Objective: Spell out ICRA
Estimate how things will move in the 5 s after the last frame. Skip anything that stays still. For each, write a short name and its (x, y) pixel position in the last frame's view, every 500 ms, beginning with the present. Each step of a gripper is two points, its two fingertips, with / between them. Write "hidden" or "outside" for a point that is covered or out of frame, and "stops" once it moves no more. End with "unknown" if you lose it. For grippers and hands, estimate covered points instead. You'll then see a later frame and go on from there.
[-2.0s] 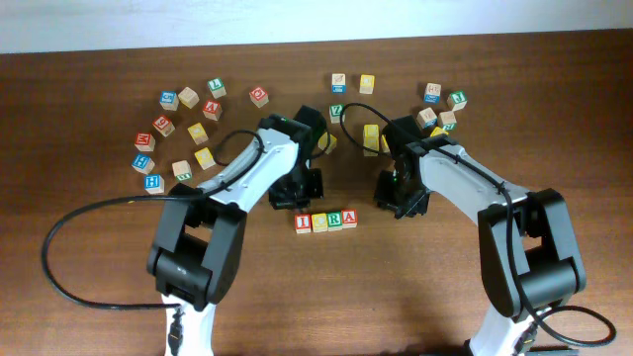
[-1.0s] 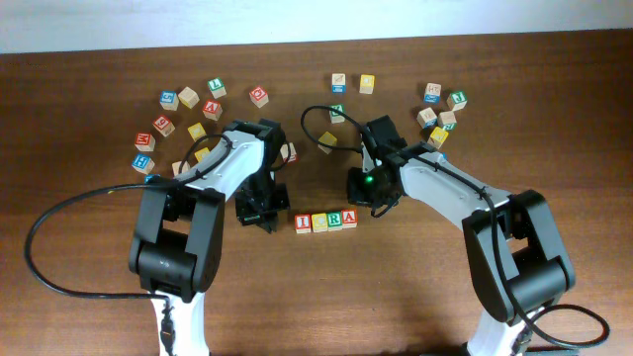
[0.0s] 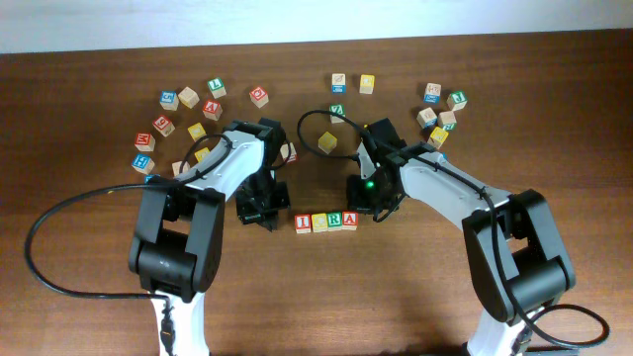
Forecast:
robot's left gripper: (273, 231)/(273, 231) (273, 231)/(273, 231) (275, 228)/(275, 228) (290, 229)/(290, 229) (294, 228)/(294, 228) (295, 226)/(295, 226) (295, 226)/(295, 226) (281, 228)/(293, 227) (277, 225)/(284, 224) (283, 225)/(283, 225) (283, 226)/(288, 226)
robot's right gripper: (351, 209)/(351, 209) (348, 207)/(348, 207) (372, 212)/(372, 212) (360, 214)/(360, 214) (357, 214)/(358, 214) (358, 216)/(359, 216) (358, 213)/(359, 213) (357, 213)/(365, 215) (359, 216)/(367, 218) (355, 220)/(356, 221) (354, 219)/(359, 221)

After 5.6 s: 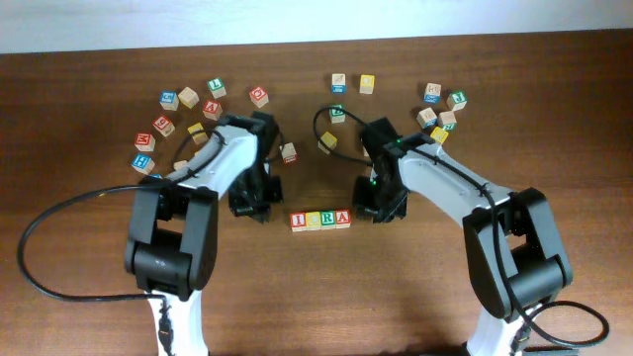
robot's left gripper: (265, 223)/(265, 223) (296, 197)/(296, 197) (299, 208)/(299, 208) (300, 211)/(300, 211) (262, 215)/(262, 215) (282, 229)/(282, 229) (283, 226)/(283, 226) (286, 223)/(286, 223) (282, 222)/(284, 221) (275, 223)/(282, 221) (260, 224)/(274, 221)
robot's right gripper: (360, 217)/(369, 219) (393, 192)/(402, 195) (393, 192)/(403, 195) (393, 192)/(403, 195) (383, 204)/(392, 207) (361, 211)/(370, 213) (355, 215)/(355, 215) (350, 215)/(350, 215) (349, 215)/(351, 215) (349, 213)/(358, 215) (365, 207)/(379, 210)

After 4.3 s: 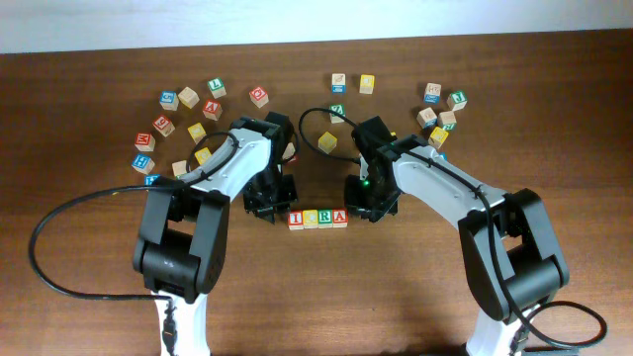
robot's left gripper: (276, 222)/(284, 220) (268, 224)/(280, 222) (221, 213)/(262, 200) (171, 238)/(225, 220) (133, 286)/(189, 262) stops
robot's right gripper: (349, 214)/(356, 215) (351, 212)/(364, 213) (369, 196)/(407, 205) (414, 223)/(471, 222) (433, 246)/(490, 243) (435, 244)/(492, 243) (434, 215)/(483, 211) (450, 209)/(504, 204) (439, 213)/(489, 207) stops

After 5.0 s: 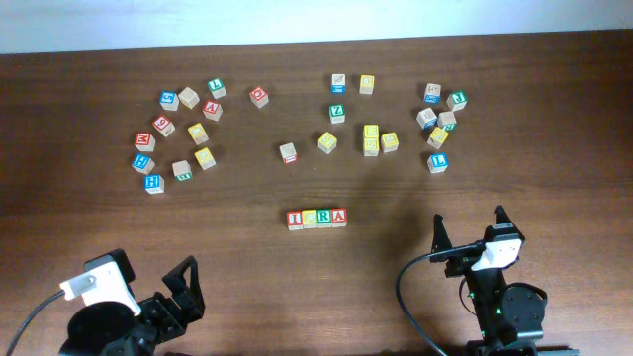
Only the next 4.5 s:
robot's left gripper: (133, 287)/(189, 263) (139, 272)/(197, 256) (165, 236)/(221, 240) (174, 220)/(227, 225) (169, 226)/(221, 226) stops

